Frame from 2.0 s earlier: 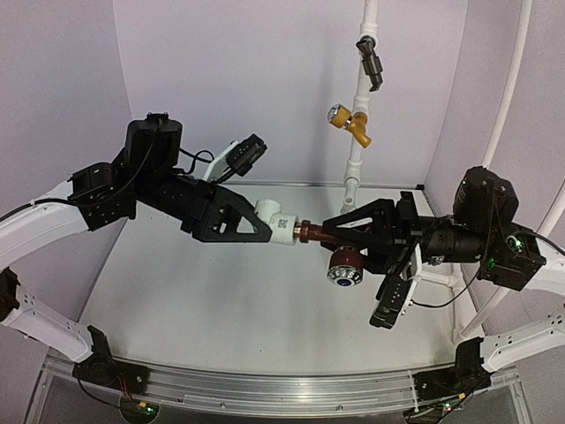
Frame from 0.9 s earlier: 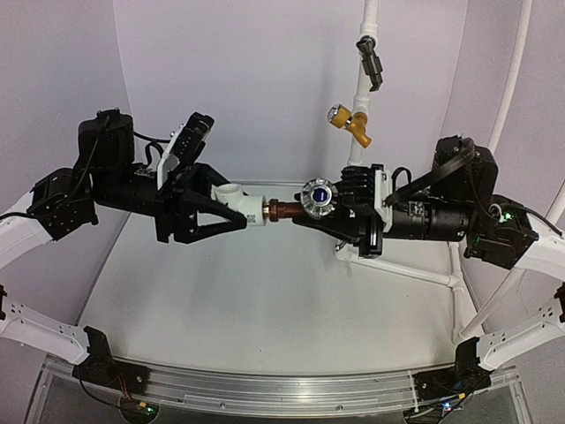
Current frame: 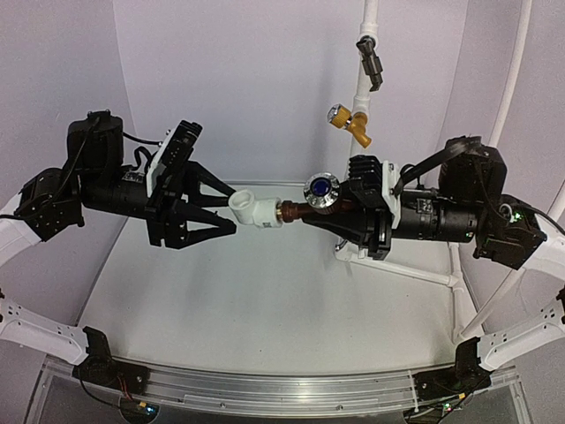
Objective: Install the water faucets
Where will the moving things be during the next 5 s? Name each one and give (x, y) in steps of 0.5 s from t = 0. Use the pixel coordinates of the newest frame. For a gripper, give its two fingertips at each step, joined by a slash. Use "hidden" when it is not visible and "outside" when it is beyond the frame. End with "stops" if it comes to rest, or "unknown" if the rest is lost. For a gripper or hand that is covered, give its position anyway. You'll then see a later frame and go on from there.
brown faucet with chrome knob: (319, 199) (317, 200) (340, 226) (343, 247) (332, 249) (324, 230) (321, 205) (315, 197) (315, 206) (319, 218) (318, 217)
white elbow pipe fitting: (255, 209) (263, 215) (280, 221) (279, 236) (268, 241) (263, 225) (256, 215) (249, 214) (251, 220) (253, 230) (253, 230)
left gripper: (236, 229)/(239, 196) (236, 243)/(245, 208) (241, 237)/(248, 208) (258, 244)/(265, 224) (261, 243)/(275, 229) (268, 246)/(280, 236) (266, 239)/(267, 220) (261, 236)/(259, 216) (263, 243)/(259, 221) (266, 254)/(261, 230) (267, 256)/(260, 230)
right gripper: (304, 205)/(301, 219) (305, 205)/(304, 216) (326, 209)/(325, 226) (325, 222)/(325, 243) (313, 225)/(314, 245) (309, 207)/(309, 231) (306, 199)/(304, 222) (311, 192)/(305, 246) (311, 199)/(307, 234) (306, 201)/(304, 236) (299, 210)/(299, 237)

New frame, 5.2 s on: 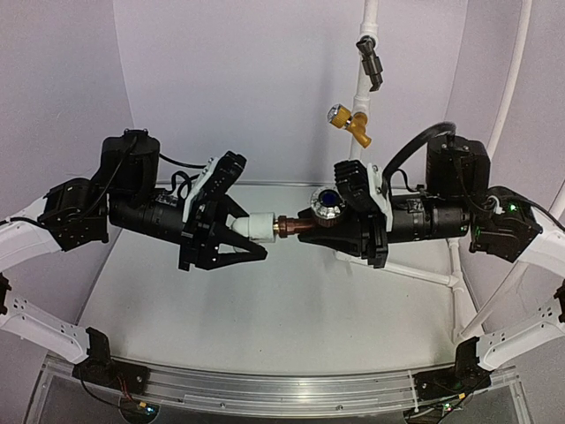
brown faucet with chrome knob: (317, 215) (316, 215) (322, 210) (340, 215) (345, 229) (342, 242) (334, 235) (329, 230) stops
white elbow pipe fitting: (252, 229) (252, 230) (262, 222) (282, 210) (285, 210) (276, 226) (270, 224) (267, 222) (267, 226) (267, 230) (270, 229)
left gripper: (267, 254)/(260, 229) (265, 253)/(261, 220) (254, 252)/(246, 198) (249, 238)/(236, 192) (269, 227)/(260, 209) (280, 224)/(282, 218) (273, 221)/(281, 212) (264, 221)/(275, 207) (257, 223)/(270, 207) (251, 227)/(267, 210) (246, 238)/(265, 221)
right gripper: (298, 214)/(298, 237) (297, 215)/(297, 238) (305, 208)/(304, 231) (323, 200)/(321, 221) (326, 205)/(325, 224) (322, 217)/(321, 236) (315, 213)/(314, 236) stops

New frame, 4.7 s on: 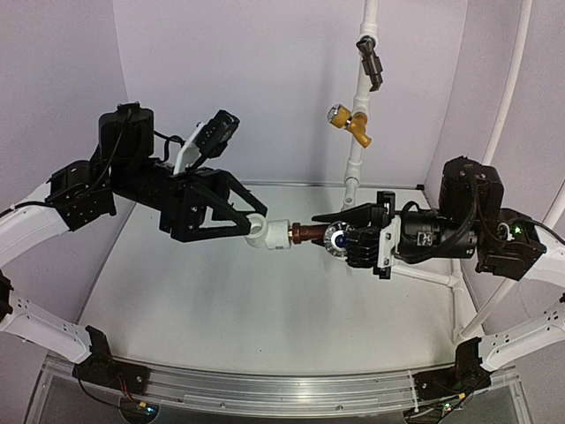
brown faucet with chrome knob: (328, 237) (327, 230) (327, 220) (337, 213) (335, 224) (326, 231) (319, 227) (330, 211) (332, 217) (330, 235) (321, 240)
white elbow pipe fitting: (267, 232) (272, 228) (275, 217) (277, 205) (273, 215) (267, 225) (266, 223) (269, 205) (268, 209) (263, 227) (257, 234)
left gripper: (250, 230)/(267, 211) (244, 242)/(264, 225) (256, 244)/(271, 226) (247, 244)/(263, 223) (242, 226)/(258, 203) (252, 227)/(267, 206) (258, 242)/(271, 222) (258, 241)/(268, 222) (253, 231)/(260, 208) (244, 227)/(263, 207) (236, 227)/(265, 210)
right gripper: (312, 218)/(311, 241) (313, 212)/(313, 234) (316, 203)/(314, 224) (323, 192)/(319, 214) (318, 200)/(316, 223) (309, 209)/(308, 231) (305, 207)/(304, 229) (312, 190)/(309, 214) (312, 195)/(310, 220) (308, 212)/(308, 237) (302, 218)/(302, 241)

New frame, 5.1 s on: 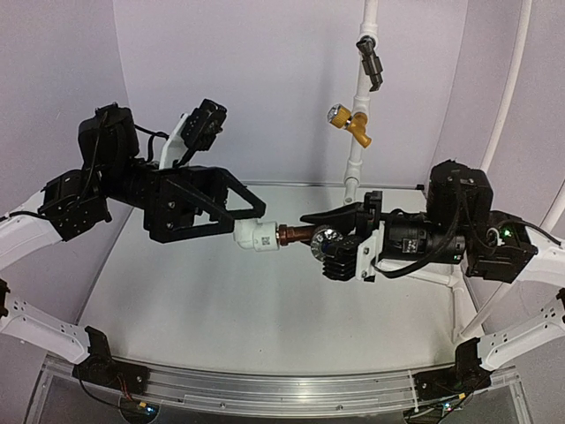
brown faucet with chrome knob: (319, 239) (316, 214) (322, 219) (320, 227) (317, 227) (319, 209) (318, 198) (318, 203) (312, 222) (312, 222) (308, 223)
white elbow pipe fitting: (256, 234) (263, 199) (266, 205) (261, 215) (256, 221) (263, 202) (268, 188) (261, 192) (255, 219) (260, 219) (262, 220)
left gripper: (234, 227)/(265, 210) (240, 252)/(269, 233) (254, 209)/(261, 201) (256, 202)/(261, 192) (241, 212)/(263, 200) (251, 224)/(268, 211) (258, 229)/(269, 214) (256, 225)/(264, 210) (239, 217)/(259, 199) (236, 224)/(263, 205) (244, 228)/(267, 207)
right gripper: (300, 218)/(300, 241) (304, 193)/(303, 214) (309, 197)/(307, 219) (305, 204)/(303, 227) (301, 206)/(300, 228) (305, 189)/(303, 211) (306, 179)/(303, 201) (302, 183)/(299, 207) (297, 205)/(295, 228) stops

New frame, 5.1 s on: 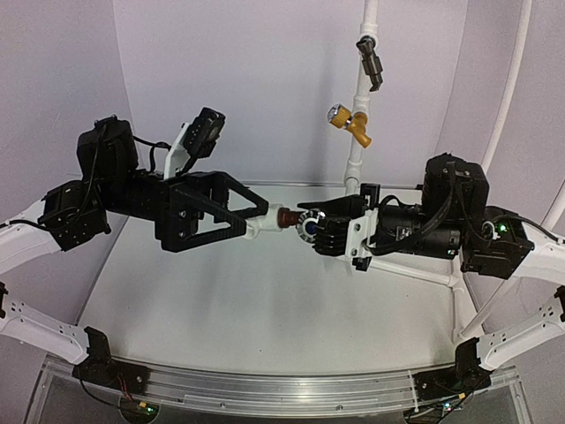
brown faucet with chrome knob: (307, 223) (312, 223) (344, 213) (336, 234) (329, 240) (328, 245) (329, 254) (324, 272) (318, 287) (316, 286) (293, 242)
white elbow pipe fitting: (262, 220) (265, 219) (277, 203) (273, 222) (267, 230) (267, 241) (269, 256) (272, 279) (269, 298) (269, 298) (256, 274)
left gripper: (245, 229)/(267, 208) (244, 228)/(253, 206) (267, 245)/(266, 229) (273, 247)/(278, 237) (278, 249)/(282, 242) (273, 251)/(276, 234) (270, 260)/(271, 228) (286, 302)/(286, 261) (292, 304)/(293, 273) (297, 306)/(295, 278) (281, 274)/(277, 256)
right gripper: (298, 205)/(296, 226) (302, 204)/(301, 225) (323, 188)/(320, 212) (317, 207)/(315, 229) (310, 214)/(310, 236) (308, 221)/(309, 244) (308, 233)/(310, 256) (306, 254)/(311, 276) (300, 270)/(308, 291) (298, 270)/(306, 291) (316, 230)/(326, 290)

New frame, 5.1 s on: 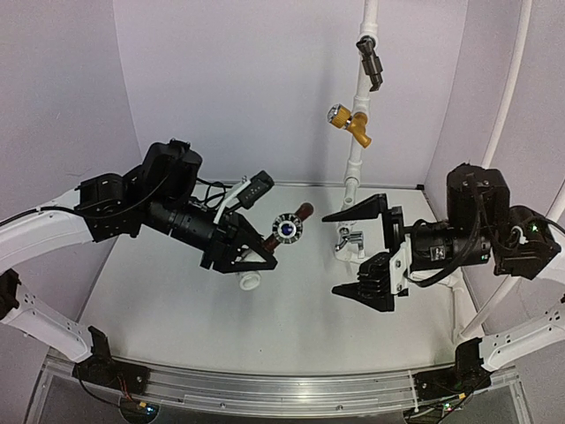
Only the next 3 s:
brown faucet with chrome knob: (287, 229) (217, 178) (202, 221) (207, 223) (211, 225) stops
white elbow pipe fitting: (252, 268) (205, 212) (194, 246) (199, 244) stops
left gripper: (276, 264)/(272, 250) (212, 207)/(218, 203) (192, 244)/(202, 238) (189, 242)/(208, 238) (191, 232)/(211, 227) (202, 205)/(212, 200) (164, 244)/(178, 233)
right gripper: (321, 219)/(332, 290) (373, 175)/(360, 243) (413, 179)/(395, 235) (430, 182)/(410, 231) (440, 185)/(419, 230) (445, 191)/(424, 231) (426, 203)/(402, 236)

